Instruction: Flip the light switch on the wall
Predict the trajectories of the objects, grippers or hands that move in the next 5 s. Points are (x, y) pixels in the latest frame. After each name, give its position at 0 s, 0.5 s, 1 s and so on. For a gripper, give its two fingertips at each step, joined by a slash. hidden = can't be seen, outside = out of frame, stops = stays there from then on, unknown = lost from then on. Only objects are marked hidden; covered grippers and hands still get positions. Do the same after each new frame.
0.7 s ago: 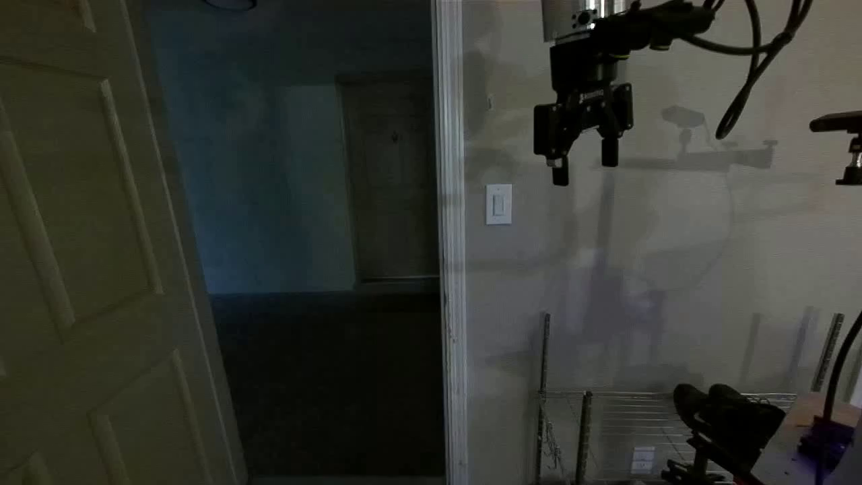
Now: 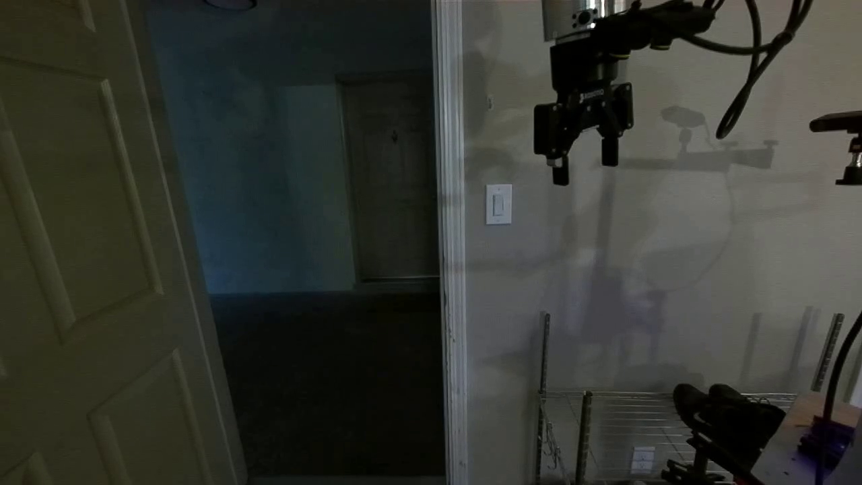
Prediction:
gripper: (608, 165)/(562, 183) (591, 184)/(554, 196) (548, 219)/(534, 222) (526, 209)/(525, 209) (523, 206)/(521, 206) (517, 206)/(515, 207) (514, 210)/(512, 210) (514, 210)/(512, 210) (517, 210)/(516, 211) (512, 207)/(511, 208) (509, 205)/(507, 206)

